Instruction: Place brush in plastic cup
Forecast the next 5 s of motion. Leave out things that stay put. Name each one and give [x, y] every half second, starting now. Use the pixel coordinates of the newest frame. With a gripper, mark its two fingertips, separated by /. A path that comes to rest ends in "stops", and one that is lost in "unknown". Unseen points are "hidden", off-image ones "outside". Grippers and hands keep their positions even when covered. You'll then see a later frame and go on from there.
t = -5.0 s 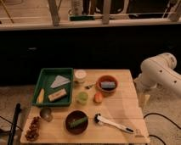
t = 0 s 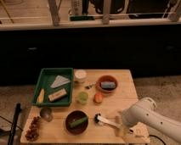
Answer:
white dish brush: [113, 123] [111, 121] [110, 119] [108, 116] [107, 114] [106, 111] [104, 109] [103, 107] [102, 104] [100, 102] [99, 100]
robot's right gripper: [121, 135]/[119, 114] [120, 135]/[119, 114] [119, 133]/[118, 116] [119, 126]/[119, 121] [119, 122]/[119, 119] [117, 118]/[117, 116] [115, 114]/[114, 112] [111, 110]/[111, 108] [109, 108]/[108, 106] [107, 104]/[106, 102] [105, 101]/[105, 99]

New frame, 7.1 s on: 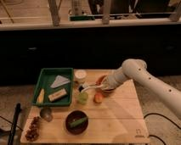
white dish brush: [95, 87] [90, 88] [87, 90] [84, 90] [82, 92] [81, 93] [82, 94] [81, 98] stops
robot's right gripper: [101, 88]/[101, 86] [96, 89]/[96, 87] [94, 89]/[92, 87] [91, 89]/[89, 87] [88, 90]/[87, 88] [89, 93]/[85, 89] [93, 98]/[82, 86] [93, 99]/[81, 86] stops

